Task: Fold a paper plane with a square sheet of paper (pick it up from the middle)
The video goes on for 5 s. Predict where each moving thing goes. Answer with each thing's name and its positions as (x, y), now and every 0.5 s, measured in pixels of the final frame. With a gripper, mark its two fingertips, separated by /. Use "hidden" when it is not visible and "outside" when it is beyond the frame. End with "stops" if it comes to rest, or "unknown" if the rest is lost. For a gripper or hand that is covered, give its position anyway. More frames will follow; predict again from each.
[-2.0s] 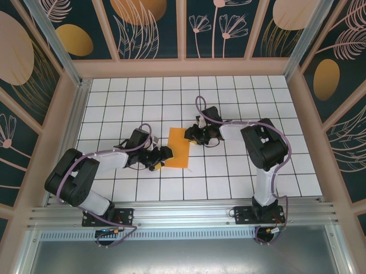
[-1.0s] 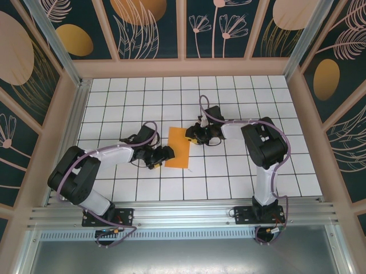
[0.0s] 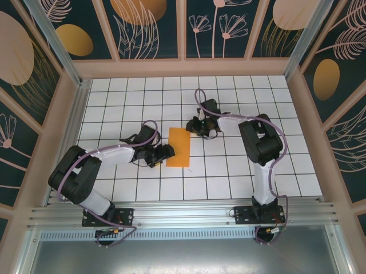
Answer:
robot's left gripper: (162, 162)/(173, 156) (167, 166)/(177, 160) (166, 160)/(176, 153) (159, 158)/(168, 151) (151, 159)/(160, 151) (150, 160)/(159, 152) (151, 159)/(159, 151) (151, 159)/(159, 151) (152, 159)/(161, 151) (160, 158)/(168, 150) (165, 154)/(171, 146)
robot's right gripper: (187, 130)/(191, 132) (187, 130)/(191, 132) (188, 130)/(193, 132) (184, 141)/(193, 141) (170, 149)/(187, 144) (174, 152)/(188, 147) (175, 151)/(188, 147) (172, 154)/(188, 147) (176, 152)/(188, 147) (177, 148)/(187, 147) (177, 146)/(187, 147)

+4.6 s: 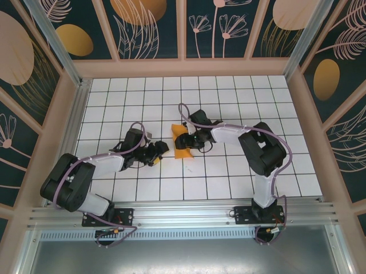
robot's left gripper: (162, 158)/(169, 150) (165, 155)/(172, 147) (161, 149)/(168, 141) (170, 151)/(175, 144) (170, 155)/(176, 148) (171, 155)/(174, 151) (173, 147)/(176, 144) (178, 148)/(182, 143) (171, 153)/(174, 151) (170, 152)/(173, 150) (173, 145)/(179, 141)

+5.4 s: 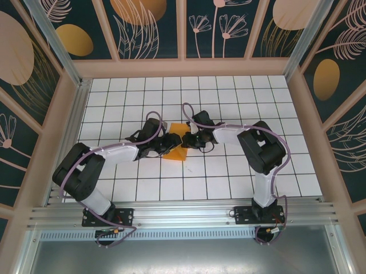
robot's left gripper: (177, 146)/(181, 142) (173, 149)/(174, 148) (169, 153)/(169, 153) (168, 152)/(172, 149) (168, 147)/(172, 144) (171, 143)/(172, 142) (168, 146)/(173, 145) (166, 143)/(167, 143) (164, 145)/(165, 145) (169, 145)/(169, 145) (176, 144)/(177, 144)
robot's right gripper: (182, 146)/(185, 147) (180, 147)/(185, 146) (181, 149)/(185, 149) (181, 151)/(184, 151) (181, 151)/(184, 151) (182, 151)/(184, 151) (181, 151)/(184, 151) (181, 151)/(183, 151) (184, 137)/(186, 137) (183, 134)/(186, 134) (184, 133)/(186, 134)

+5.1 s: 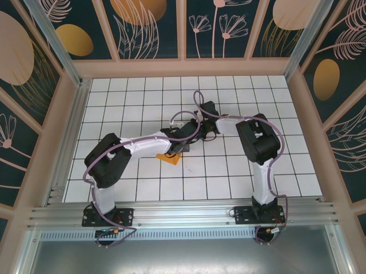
robot's left gripper: (177, 144)/(178, 144) (178, 144)/(179, 144) (176, 144)/(177, 144) (172, 144)/(173, 143) (173, 143)/(174, 143) (172, 143)/(173, 143) (172, 144)/(172, 144) (171, 143)/(172, 143) stops
robot's right gripper: (184, 133)/(186, 134) (184, 133)/(186, 134) (184, 133)/(186, 134) (184, 133)/(186, 134) (184, 133)/(186, 134) (184, 133)/(186, 134) (184, 133)/(186, 134) (184, 133)/(186, 134) (191, 129)/(194, 131) (194, 132)/(197, 133) (194, 132)/(197, 133)

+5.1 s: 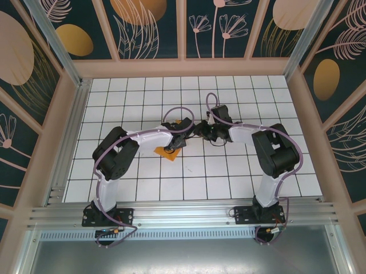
robot's left gripper: (169, 144)/(175, 142) (169, 143)/(176, 141) (170, 141)/(177, 139) (170, 145)/(178, 142) (176, 144)/(182, 141) (178, 144)/(184, 141) (178, 145)/(183, 143) (178, 145)/(179, 144) (178, 145)/(179, 144) (178, 144)/(179, 144) (177, 142)/(180, 140)
robot's right gripper: (194, 132)/(197, 133) (193, 137)/(196, 138) (187, 133)/(189, 134) (186, 135)/(188, 136) (186, 135)/(188, 136) (186, 135)/(187, 136) (186, 135)/(187, 136) (184, 136)/(187, 137) (184, 139)/(188, 140) (183, 142)/(186, 142) (185, 141)/(185, 141)

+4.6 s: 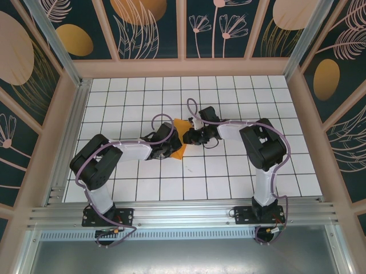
robot's left gripper: (178, 144)/(179, 144) (176, 143)/(179, 141) (172, 149)/(176, 147) (172, 149)/(175, 147) (172, 149)/(175, 148) (173, 149)/(175, 148) (172, 149)/(175, 148) (178, 140)/(180, 139) (180, 144)/(181, 144) stops
robot's right gripper: (183, 142)/(185, 142) (185, 141)/(185, 141) (186, 140)/(186, 140) (186, 138)/(186, 138) (186, 138)/(186, 138) (185, 139)/(185, 139) (185, 138)/(185, 138) (184, 138)/(184, 138) (184, 138)/(184, 138) (184, 138)/(184, 138) (185, 130)/(187, 130)

